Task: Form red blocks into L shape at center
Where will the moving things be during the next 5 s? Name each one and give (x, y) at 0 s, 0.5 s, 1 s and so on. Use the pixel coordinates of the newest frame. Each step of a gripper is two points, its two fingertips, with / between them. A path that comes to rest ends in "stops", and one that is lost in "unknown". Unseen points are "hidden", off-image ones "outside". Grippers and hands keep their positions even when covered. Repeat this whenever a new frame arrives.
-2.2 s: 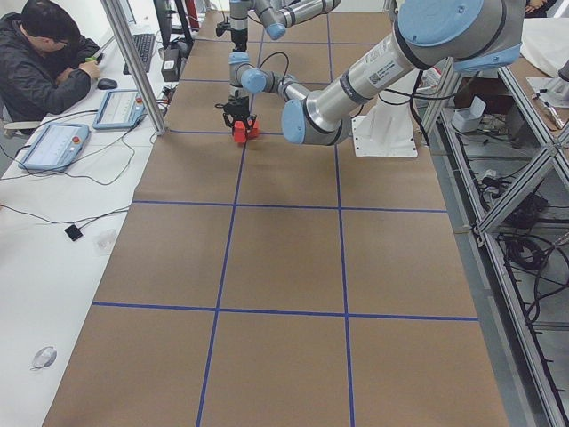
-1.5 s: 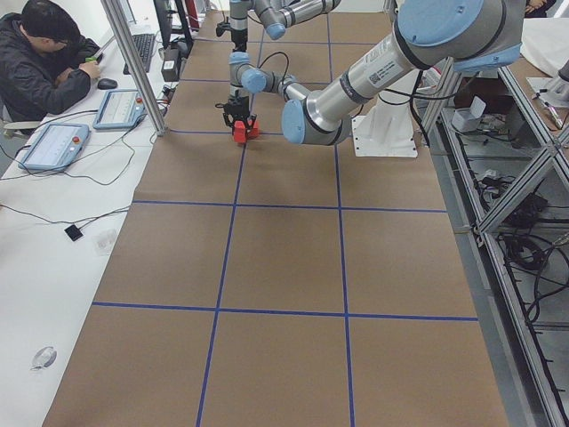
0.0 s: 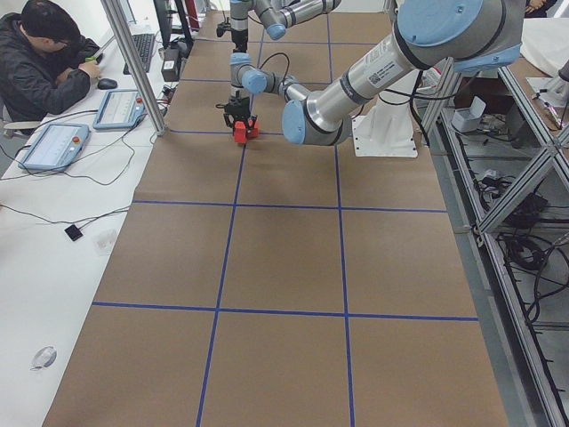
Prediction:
robot's left gripper: (246, 138)/(235, 136) (244, 137)/(233, 136) (244, 137)/(233, 136) (244, 137)/(233, 135) (247, 137)/(232, 134) (250, 135)/(231, 132) (249, 125)/(230, 121) (247, 133)/(229, 125) (221, 176)/(211, 163) (196, 227)/(194, 206) (191, 278)/(194, 250)
robot's right gripper: (239, 71)/(244, 63) (240, 71)/(244, 63) (240, 71)/(244, 63) (240, 71)/(244, 63) (240, 71)/(244, 63) (240, 71)/(244, 63) (239, 69)/(243, 61) (237, 62)/(242, 54) (232, 42)/(236, 34) (235, 17)/(236, 9) (249, 1)/outside

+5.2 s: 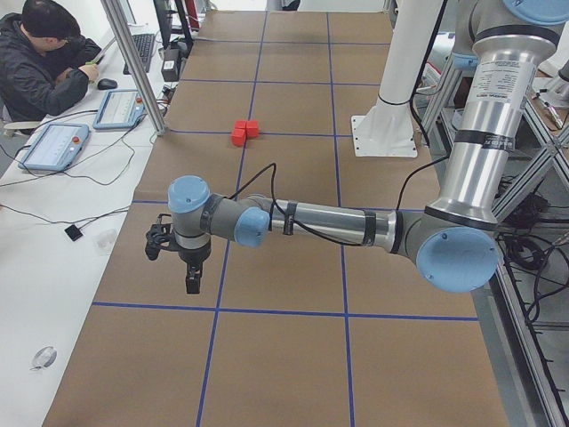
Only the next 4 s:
robot's left gripper: (196, 291)/(200, 262) (217, 312)/(220, 282) (225, 307)/(230, 276) (234, 309)/(239, 278) (236, 314)/(241, 283) (240, 317)/(244, 285) stops
robot's right gripper: (255, 2)/outside (267, 7)/outside (264, 2)/outside (267, 2)/outside (271, 5)/outside (274, 10)/(274, 3) stops

